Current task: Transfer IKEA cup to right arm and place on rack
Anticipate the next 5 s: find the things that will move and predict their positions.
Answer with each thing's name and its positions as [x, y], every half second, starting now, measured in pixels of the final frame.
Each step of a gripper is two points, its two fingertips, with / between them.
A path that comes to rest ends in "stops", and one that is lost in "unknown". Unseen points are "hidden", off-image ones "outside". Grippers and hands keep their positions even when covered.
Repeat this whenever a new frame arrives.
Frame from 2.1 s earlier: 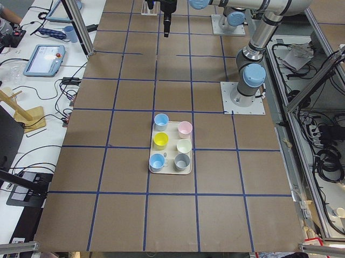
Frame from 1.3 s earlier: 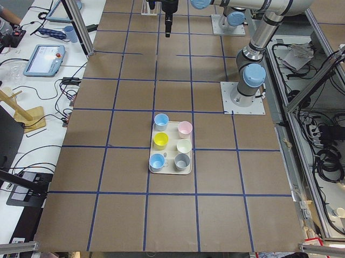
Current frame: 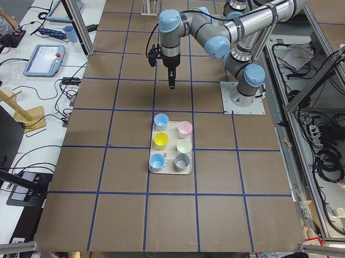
robot's left gripper: [173, 90]/[173, 77] [177, 124]/[178, 109] [179, 156]/[181, 140] [179, 174]/[181, 157] [179, 177]/[181, 162] [180, 172]/[180, 168] [179, 169]/[179, 169] [178, 147]/[178, 146] [170, 91]/[170, 90] [164, 46]/[164, 45] [160, 22]/[160, 21]
robot's right gripper: outside outside outside outside outside outside/[164, 0] outside/[164, 2] outside/[165, 3] outside/[163, 5] outside/[162, 5] outside/[161, 9]

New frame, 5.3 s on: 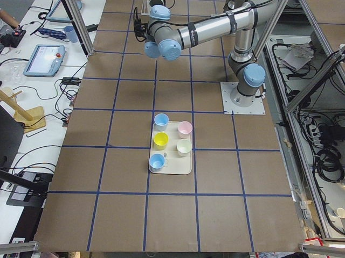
robot's left gripper: [157, 12]/[157, 12] [158, 12]/[158, 11] [160, 12]/[160, 11] [160, 8]/[160, 8] [161, 6]/[161, 5] [163, 11]/outside [162, 13]/outside [161, 6]/outside [166, 6]/outside [171, 21]/[168, 5] [169, 25]/[167, 14]
robot's right gripper: outside/[162, 9] outside/[162, 7] outside/[162, 7] outside/[164, 9] outside/[164, 8] outside/[163, 7] outside/[162, 6] outside/[158, 3] outside/[159, 6] [159, 4]/[162, 6] [160, 1]/outside

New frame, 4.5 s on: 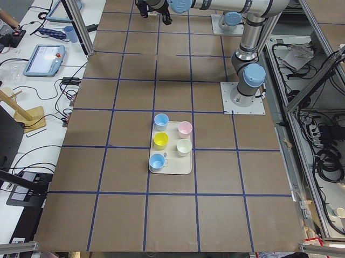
robot's left gripper: [171, 21]/[167, 5] [169, 25]/[167, 14] [164, 29]/[164, 20] [161, 30]/[162, 19] [161, 31]/[161, 20] [164, 31]/[164, 21] [165, 31]/[165, 21] [165, 31]/[165, 21] [165, 32]/[165, 21] stops
robot's right gripper: [159, 3]/[162, 6] [160, 1]/outside outside outside outside outside outside outside stops

